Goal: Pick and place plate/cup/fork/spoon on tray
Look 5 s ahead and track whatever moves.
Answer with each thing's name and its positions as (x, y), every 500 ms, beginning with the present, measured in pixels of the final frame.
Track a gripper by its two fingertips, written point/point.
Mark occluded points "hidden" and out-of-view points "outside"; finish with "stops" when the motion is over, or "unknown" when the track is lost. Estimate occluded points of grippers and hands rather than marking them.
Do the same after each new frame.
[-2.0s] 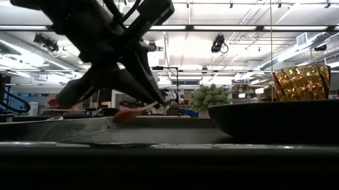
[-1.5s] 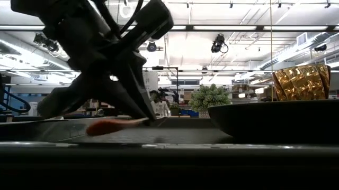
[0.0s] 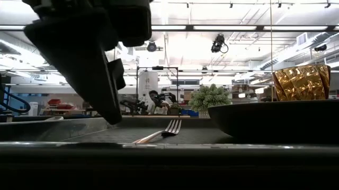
robot's left gripper: (118, 121)/(113, 112) (114, 140)/(106, 134) (147, 116)/(145, 113) (160, 100)/(153, 104) (168, 114)/(156, 121) (174, 124)/(161, 131) (171, 129)/(156, 136) (170, 135)/(155, 141) (167, 138)/(153, 142) (164, 139)/(160, 141) (168, 137)/(164, 139)

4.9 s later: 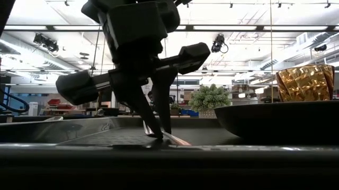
fork with copper handle: (166, 135) (165, 135) (174, 134) stops
robot's left gripper: (168, 138)/(163, 140) (167, 134)/(163, 136) (177, 129)/(171, 132) (182, 117)/(166, 125) (150, 79)/(139, 81) (87, 74)/(82, 75) (59, 90)/(58, 90) (29, 106)/(38, 105) (39, 102)/(49, 103) (39, 108)/(52, 110) (36, 116)/(54, 118)
robot's right gripper: outside outside outside outside outside outside outside outside (218, 8)/(218, 8) (222, 26)/(222, 26) (227, 23)/(227, 23)

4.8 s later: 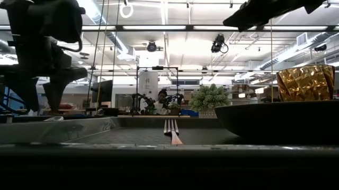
spoon with wooden handle: (42, 121) (42, 121) (42, 121) (42, 121) (42, 121) (42, 121) (43, 121) (46, 121) (42, 119) (48, 116) (61, 114)
robot's left gripper: (37, 111)/(55, 112) (32, 118)/(47, 120) (41, 106)/(53, 107) (41, 121)/(56, 118) (38, 109)/(53, 108) (27, 126)/(43, 127) (24, 130)/(37, 131) (30, 131)/(35, 131) (38, 122)/(43, 122) (45, 118)/(50, 119) (61, 118)/(66, 118)
robot's right gripper: (225, 23)/(224, 23) (229, 23)/(228, 23) (229, 17)/(229, 17) (229, 16)/(229, 16) (229, 16)/(228, 16) (229, 15)/(228, 15) (230, 12)/(230, 13) stops

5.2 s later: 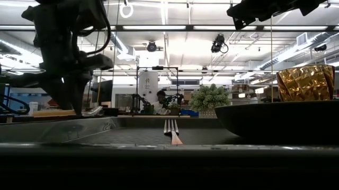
spoon with wooden handle: (67, 113) (96, 88) (122, 70) (141, 64) (124, 84) (111, 114) (128, 133) (132, 132) stops
robot's left gripper: (71, 117)/(77, 115) (104, 99)/(109, 96) (133, 63)/(137, 58) (153, 69)/(159, 64) (154, 85)/(163, 81) (129, 121)/(139, 118) (125, 138)/(138, 135) (120, 118)/(145, 110) (168, 72)/(179, 65) (196, 53)/(195, 58) (163, 33)/(159, 33)
robot's right gripper: (230, 12)/(229, 12) (230, 12)/(229, 12) (230, 14)/(230, 14) (233, 14)/(232, 14) (234, 14)/(233, 14) (234, 12)/(234, 13) (234, 12)/(234, 12) (235, 13)/(234, 13) (233, 9)/(232, 9) (223, 6)/(223, 7) outside

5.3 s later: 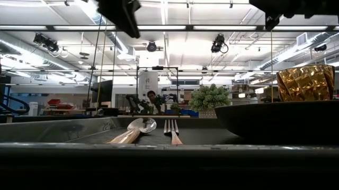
robot's left gripper: (140, 37)/(136, 36) (110, 30)/(106, 28) (93, 16)/(89, 13) (78, 9)/(73, 3) (75, 24)/(70, 18) (73, 33)/(66, 27) (65, 8)/outside (65, 11)/(56, 2) stops
robot's right gripper: outside outside outside (266, 17)/(266, 17) (268, 19)/(268, 19) (270, 17)/(269, 18) stops

